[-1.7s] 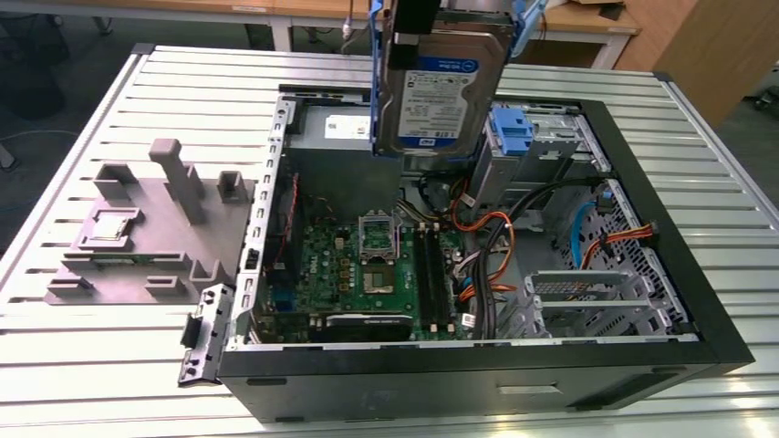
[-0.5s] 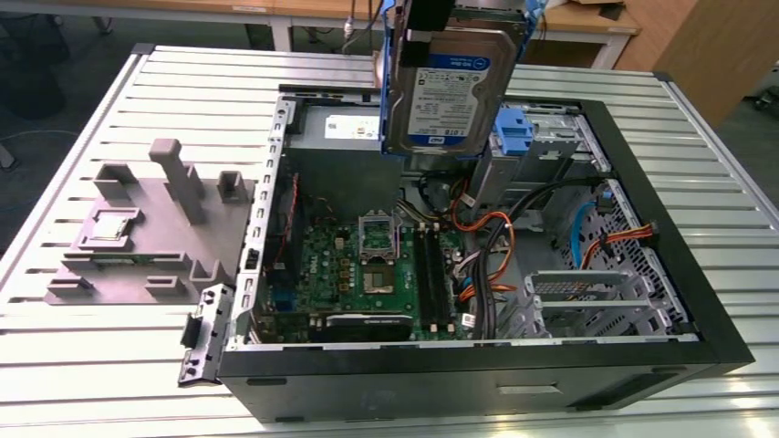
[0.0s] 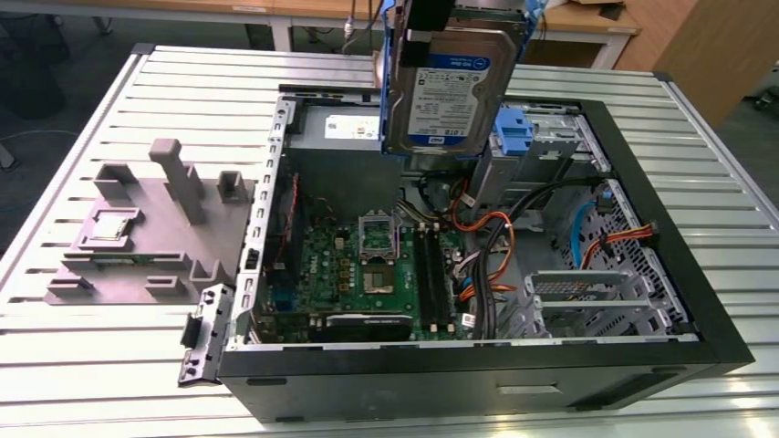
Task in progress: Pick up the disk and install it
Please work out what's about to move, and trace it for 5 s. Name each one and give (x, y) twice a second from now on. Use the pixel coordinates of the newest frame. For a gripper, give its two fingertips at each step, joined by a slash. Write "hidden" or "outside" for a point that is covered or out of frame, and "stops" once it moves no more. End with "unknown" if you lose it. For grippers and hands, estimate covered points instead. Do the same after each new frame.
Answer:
hard disk in blue caddy: (449, 84) (449, 85) (450, 88) (451, 94) (453, 104) (457, 115) (461, 125) (467, 128) (474, 132) (483, 138) (492, 145)
gripper: (411, 45)/(413, 63) (411, 45)/(413, 64) (412, 48)/(414, 67) (413, 55)/(415, 75) (414, 64)/(416, 85) (416, 74)/(418, 96) (417, 84)/(420, 107) (420, 86)/(422, 109) (437, 86)/(441, 110) (451, 88)/(455, 111) (453, 97)/(458, 122)

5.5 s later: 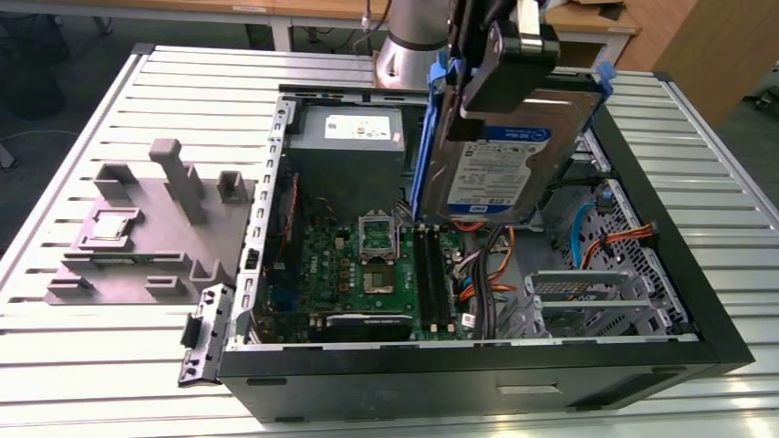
hard disk in blue caddy: (502, 152) (515, 159) (528, 167) (541, 174) (554, 181) (577, 185) (595, 190) (611, 196) (626, 202) (636, 209) (644, 217)
gripper: (457, 109)/(462, 135) (476, 115)/(482, 142) (494, 121)/(501, 148) (498, 131)/(506, 160) (510, 140)/(519, 169) (534, 144)/(544, 173) (552, 148)/(563, 178) (568, 157)/(580, 187) (586, 163)/(599, 193) (600, 171)/(614, 201) (609, 179)/(623, 209)

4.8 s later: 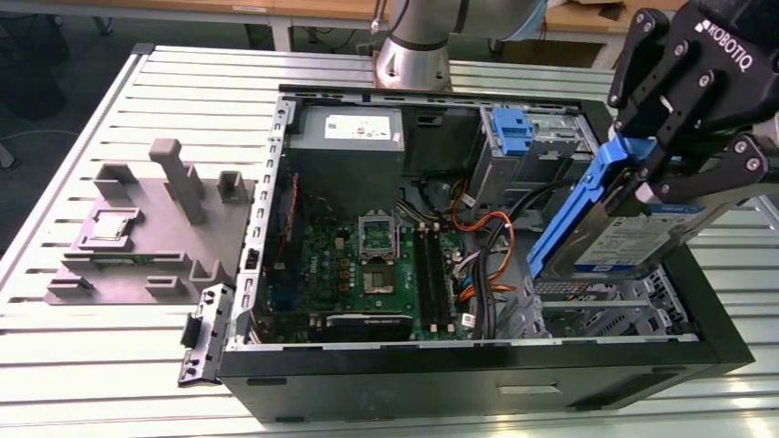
hard disk in blue caddy: (641, 214) (648, 220) (649, 227) (644, 233) (640, 239) (638, 241) (629, 251) (588, 291) (572, 307) stops
gripper: (606, 176)/(620, 206) (613, 184)/(627, 214) (615, 191)/(629, 221) (612, 197)/(625, 227) (609, 203)/(622, 233) (607, 205)/(620, 235) (607, 205)/(620, 235) (606, 202)/(622, 239) (601, 208)/(617, 245) (599, 224)/(606, 243) (600, 239)/(600, 240)

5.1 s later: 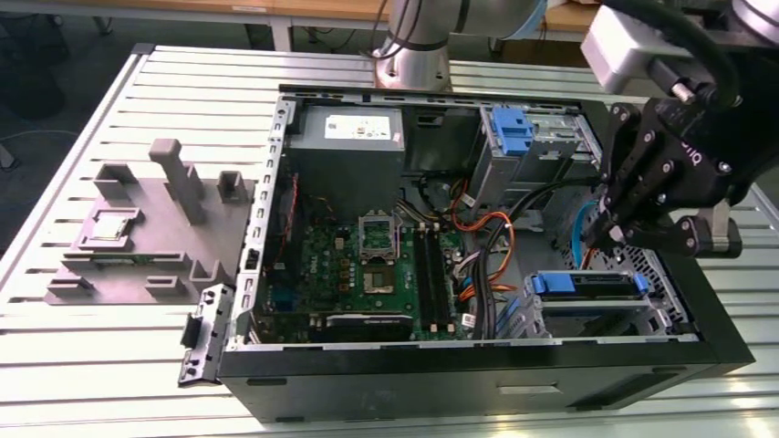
gripper: (600, 240)/(600, 241) (596, 246)/(596, 246) (591, 252)/(591, 252) (586, 258)/(586, 258) (582, 264)/(582, 264) (580, 266)/(580, 266) (580, 266)/(580, 266) (580, 266)/(580, 266) (586, 266)/(586, 266) (589, 265)/(589, 265) (595, 258)/(595, 258)

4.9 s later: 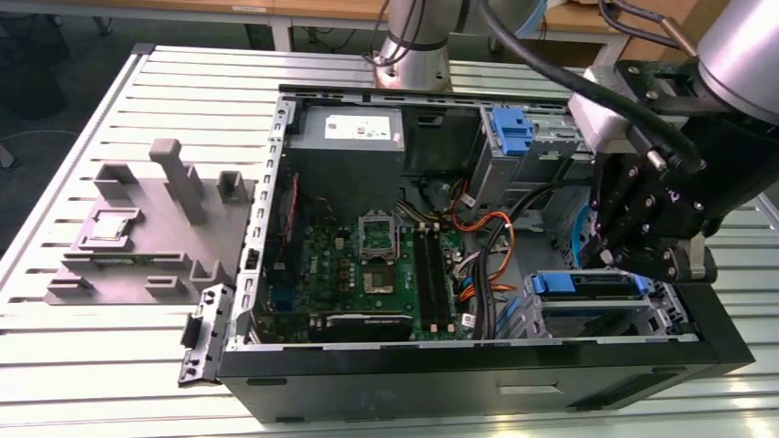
gripper: (594, 259)/(594, 260) (598, 258)/(598, 258) (600, 257)/(600, 258) (606, 257)/(606, 258) (612, 259)/(612, 259) (615, 260)/(615, 260) (618, 259)/(619, 259) (621, 254)/(621, 254) (625, 248)/(626, 248) (631, 243)/(632, 244) (635, 237)/(641, 244)

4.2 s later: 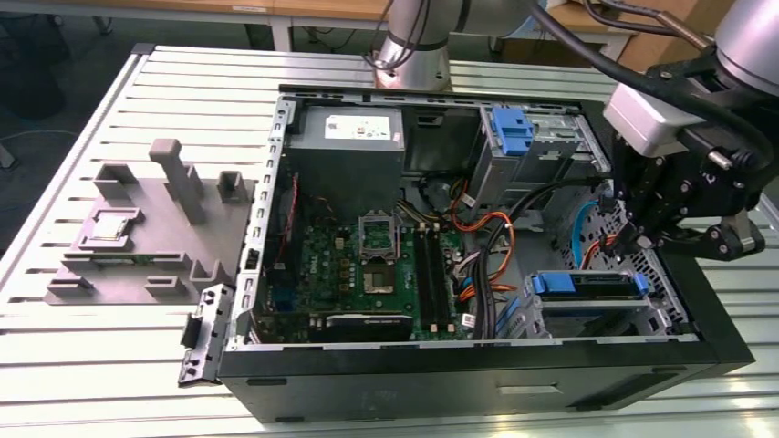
gripper: (628, 246)/(628, 246) (632, 240)/(636, 244) (637, 233)/(646, 244) (642, 228)/(656, 244) (643, 223)/(663, 247) (641, 223)/(664, 246) (644, 224)/(668, 247) (646, 225)/(672, 247) (646, 227)/(672, 248) stops

